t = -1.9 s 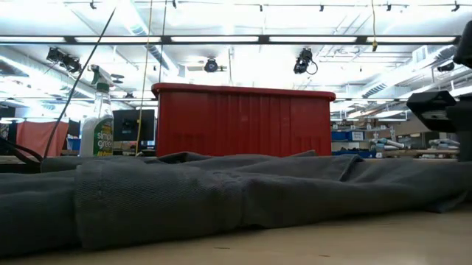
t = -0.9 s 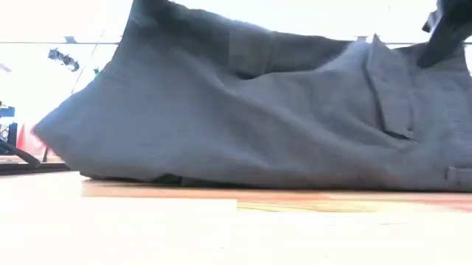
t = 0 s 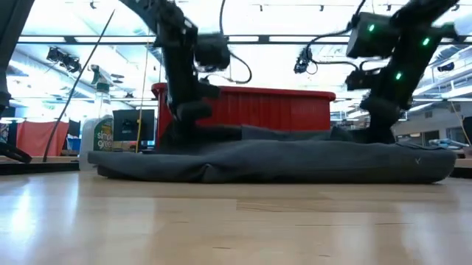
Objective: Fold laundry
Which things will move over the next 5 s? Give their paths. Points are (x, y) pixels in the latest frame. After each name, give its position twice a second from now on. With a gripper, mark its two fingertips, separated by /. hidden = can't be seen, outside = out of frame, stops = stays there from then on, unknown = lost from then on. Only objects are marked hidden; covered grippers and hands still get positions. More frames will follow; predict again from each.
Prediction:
dark gray cargo shorts: (273, 158) (267, 162) (267, 162) (287, 165) (295, 166) (313, 169) (317, 169) (326, 169) (332, 169) stops
robot's left gripper: (189, 138)/(191, 140) (179, 134)/(185, 138) (213, 142)/(218, 141) (143, 178)/(145, 181) (165, 142)/(168, 139) (149, 146)/(149, 144) (178, 128)/(180, 122) (169, 141)/(169, 136) (146, 155)/(151, 153) (100, 166)/(116, 168) (134, 165)/(160, 163)
robot's right gripper: (369, 143)/(370, 143) (350, 134)/(358, 131) (355, 157)/(361, 157) (398, 141)/(396, 154) (332, 127)/(333, 130) (384, 177)/(383, 181) (265, 97)/(265, 100) (256, 168)/(256, 168) (285, 113)/(286, 114) (297, 132)/(304, 137) (288, 133)/(302, 145)

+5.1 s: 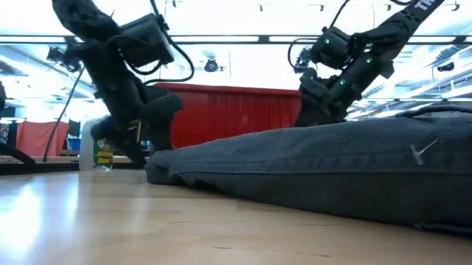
dark gray cargo shorts: (336, 169) (340, 169) (341, 169) (341, 169) (335, 160) (323, 146) (269, 88) (270, 77) (313, 85) (271, 77) (285, 93)
robot's left gripper: (144, 165)/(171, 160) (172, 167)/(195, 153) (164, 159)/(188, 145) (186, 187)/(211, 173) (201, 183)/(207, 179) (203, 124)/(203, 123) outside outside outside outside outside
robot's right gripper: (291, 135)/(305, 148) (309, 144)/(318, 154) (290, 134)/(302, 148) (276, 163)/(287, 177) (272, 176)/(275, 181) (272, 105)/(272, 107) outside (315, 23)/(313, 24) outside outside (320, 59)/(320, 61)

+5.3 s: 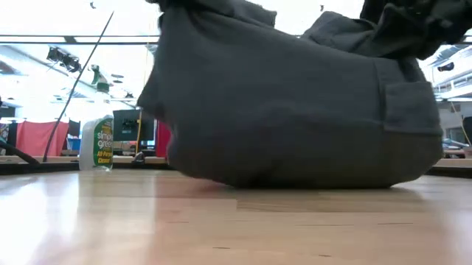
dark gray cargo shorts: (294, 103) (308, 140) (304, 152) (261, 153) (209, 153) (158, 153) (141, 155) (132, 157) (123, 159) (82, 156) (48, 150)
robot's left gripper: (231, 14)/(231, 12) (239, 114)/(240, 114) (241, 151)/(246, 151) (237, 107)/(244, 105) (270, 165)/(277, 165) (161, 160)/(161, 167) (72, 85)/(71, 85) (187, 92)/(192, 91) (207, 151)/(211, 153) (128, 185)/(132, 185) (56, 184)/(56, 182)
robot's right gripper: (346, 68)/(345, 71) (325, 129)/(329, 132) (332, 146)/(343, 152) (330, 124)/(342, 126) (331, 114)/(342, 116) (336, 113)/(345, 115) (329, 88)/(336, 93) (318, 77)/(321, 86) (318, 102)/(321, 106) (317, 109)/(321, 114) (316, 106)/(319, 111)

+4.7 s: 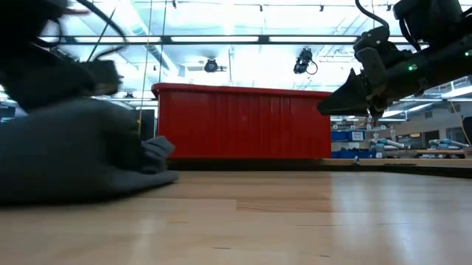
dark gray cargo shorts: (63, 155) (47, 148) (40, 147) (31, 146) stops
red plastic bin: (243, 121) (243, 121) (243, 121) (243, 121) (243, 121) (243, 121) (244, 124) (244, 127) (244, 130) stops
robot's left gripper: (94, 185)/(95, 184) (75, 162)/(74, 158) (128, 173)/(132, 170) (81, 165)/(83, 159) (105, 104)/(104, 92) (152, 93)/(156, 87) (203, 62)/(207, 59) (216, 83)/(220, 81) (209, 110)/(211, 108) (206, 115)/(208, 114) (202, 118)/(203, 118)
robot's right gripper: (317, 108)/(320, 112) (314, 99)/(317, 104) (310, 99)/(313, 104) (312, 104)/(315, 109) (311, 104)/(314, 109) (309, 104)/(312, 109) (309, 106)/(312, 106) (285, 90)/(289, 92) (275, 76)/(279, 81) (274, 46)/(281, 46) (264, 92)/(274, 90)

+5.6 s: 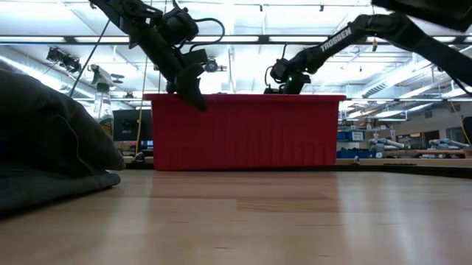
red plastic bin: (245, 132) (245, 127) (244, 122) stops
blue cloth with tag: hidden hidden (243, 50) (251, 66) (258, 86) (258, 123) (247, 146) (233, 155) stops
robot's left gripper: (202, 117)/(205, 117) (206, 99)/(210, 100) (222, 66)/(231, 66) (230, 57)/(233, 58) (244, 64)/(244, 64) (257, 107)/(258, 107) (217, 137)/(228, 136) (170, 143)/(180, 149) (210, 171)/(213, 178) (231, 122)/(238, 128) (267, 129)/(267, 132)
robot's right gripper: (270, 127)/(276, 126) (259, 82)/(259, 82) (235, 18)/(235, 19) (230, 31)/(230, 32) (256, 37)/(255, 43) (299, 41)/(293, 48) (294, 129)/(295, 130) (301, 163)/(301, 161) (294, 169)/(295, 168) (294, 168)/(294, 167) (298, 173)/(298, 171)

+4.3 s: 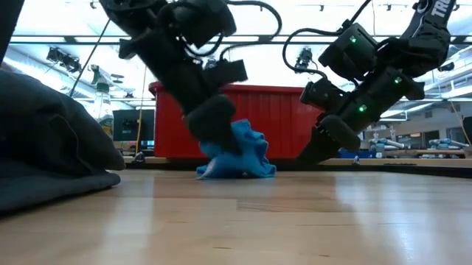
blue cloth with tag: (237, 154) (236, 158) (235, 157) (227, 159) (223, 158) (236, 148) (258, 132) (263, 144) (254, 164) (254, 164) (256, 156)
robot's left gripper: (235, 145)/(240, 152) (243, 140)/(250, 141) (264, 134)/(264, 138) (236, 158)/(238, 163) (247, 139)/(251, 145) (222, 156)/(231, 156) (252, 116)/(252, 116) (246, 114)/(247, 114) (244, 110)/(247, 108) (234, 122)/(238, 121) (221, 125)/(225, 123)
robot's right gripper: (293, 167)/(293, 166) (298, 172)/(298, 170) (296, 171)/(296, 169) (291, 166)/(291, 164) (290, 165)/(290, 164) (282, 155)/(282, 155) (275, 130)/(278, 130) (298, 67)/(302, 67) (294, 92)/(293, 92) (302, 171)/(296, 163) (294, 185)/(294, 183)

